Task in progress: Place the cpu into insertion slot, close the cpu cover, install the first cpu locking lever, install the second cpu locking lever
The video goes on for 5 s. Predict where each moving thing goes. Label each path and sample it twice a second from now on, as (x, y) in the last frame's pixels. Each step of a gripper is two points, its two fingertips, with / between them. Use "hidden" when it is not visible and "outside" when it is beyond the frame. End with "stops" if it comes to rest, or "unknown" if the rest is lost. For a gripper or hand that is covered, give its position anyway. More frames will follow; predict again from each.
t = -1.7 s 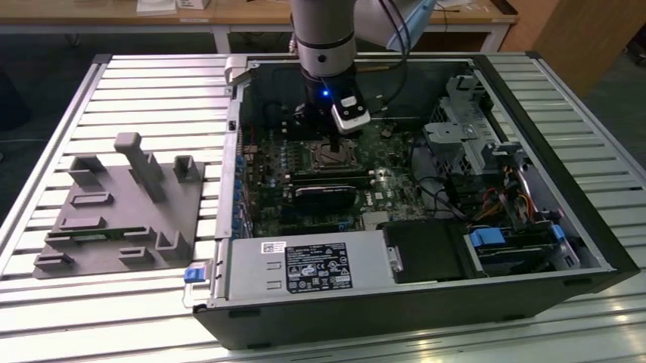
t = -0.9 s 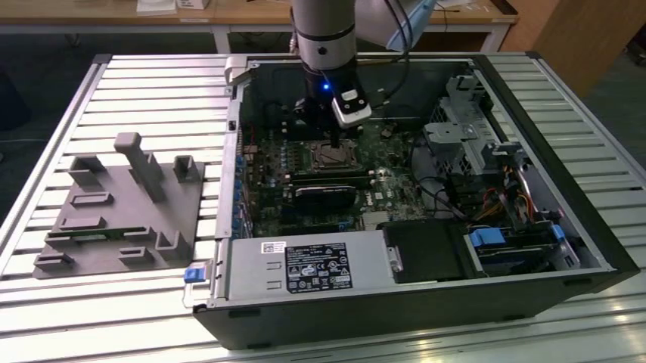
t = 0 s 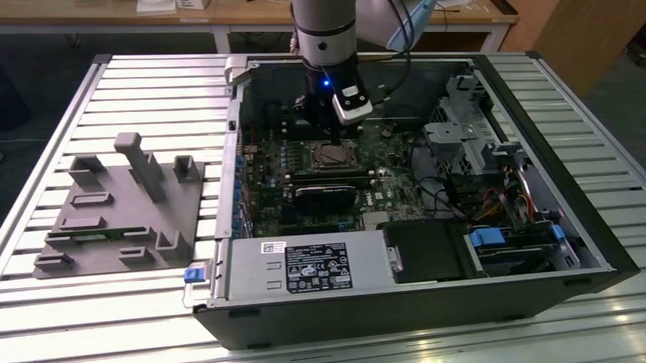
gripper: (337, 148)/(336, 148) (337, 148)/(336, 148) (337, 148)/(336, 148) (337, 151)/(337, 151) (338, 155)/(338, 155) (339, 158)/(338, 158) (339, 157)/(339, 157) (339, 160)/(339, 160) (340, 164)/(340, 164) stops

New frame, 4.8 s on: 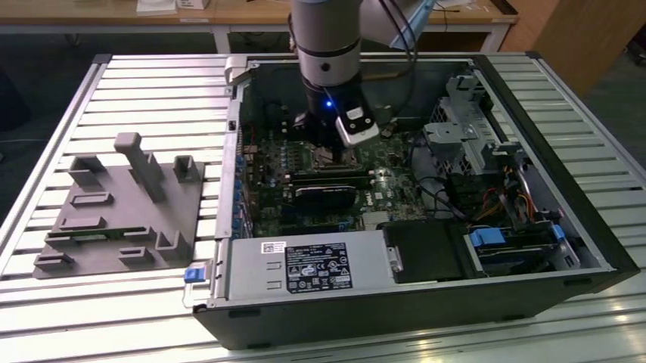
gripper: (338, 167)/(338, 167) (334, 169)/(334, 169) (329, 172)/(328, 172) (325, 173)/(325, 173) (324, 174)/(323, 174) (321, 173)/(320, 173) (318, 175)/(318, 175) stops

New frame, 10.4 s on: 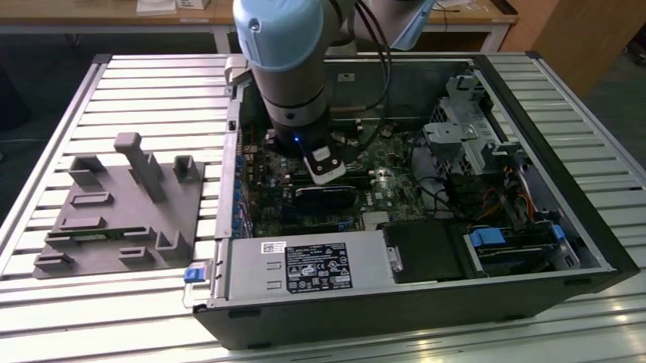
gripper: (312, 171)/(312, 171) (314, 175)/(313, 175) (318, 175)/(318, 175) (321, 172)/(320, 172) (324, 169)/(323, 169) (328, 166)/(327, 166) (332, 164)/(332, 164) (333, 161)/(332, 161) stops

